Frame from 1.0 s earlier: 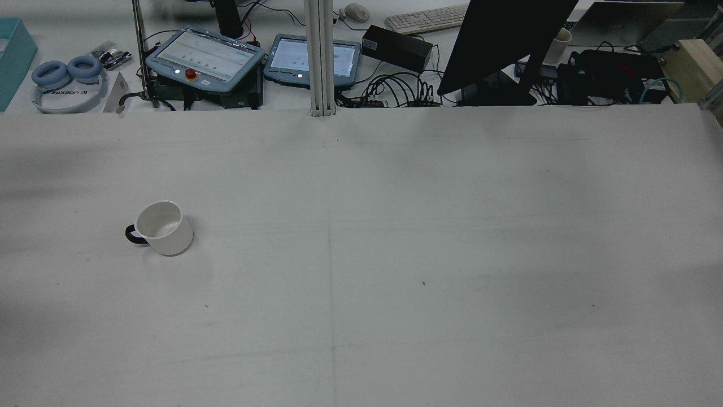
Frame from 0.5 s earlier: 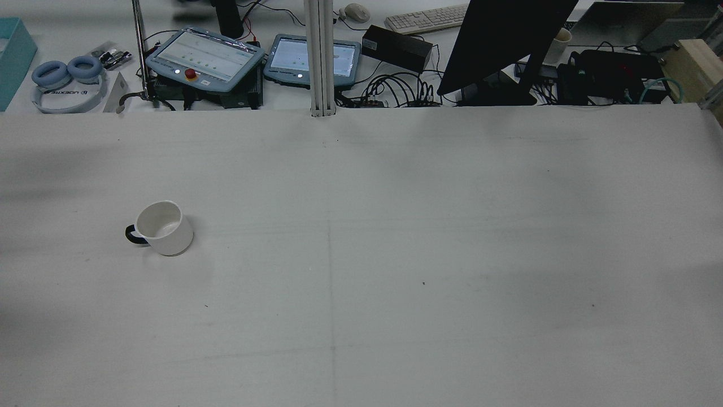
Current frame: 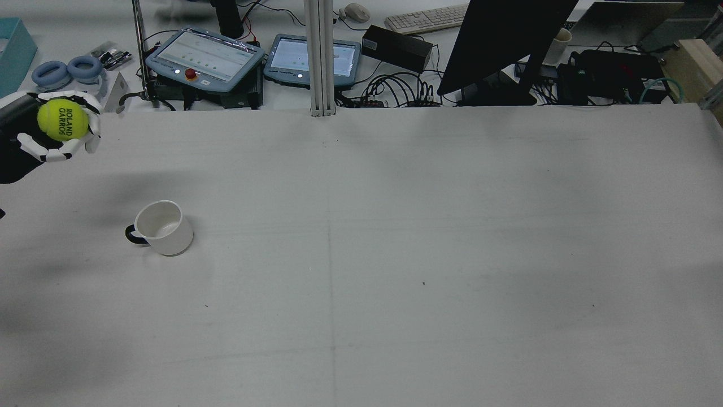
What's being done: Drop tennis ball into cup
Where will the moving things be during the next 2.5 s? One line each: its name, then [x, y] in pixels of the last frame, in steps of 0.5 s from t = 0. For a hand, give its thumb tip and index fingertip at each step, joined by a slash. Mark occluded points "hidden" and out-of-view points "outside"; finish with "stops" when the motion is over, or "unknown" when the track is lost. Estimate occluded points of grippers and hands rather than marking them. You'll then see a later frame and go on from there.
yellow tennis ball: [63, 120] [121, 165] [141, 181] [150, 196] [157, 212] [164, 228]
robot hand: [84, 139]/[92, 149] [135, 184]/[142, 191] [156, 198]/[174, 199] [132, 172]/[155, 174] [100, 139]/[128, 142] [68, 105]/[101, 111]

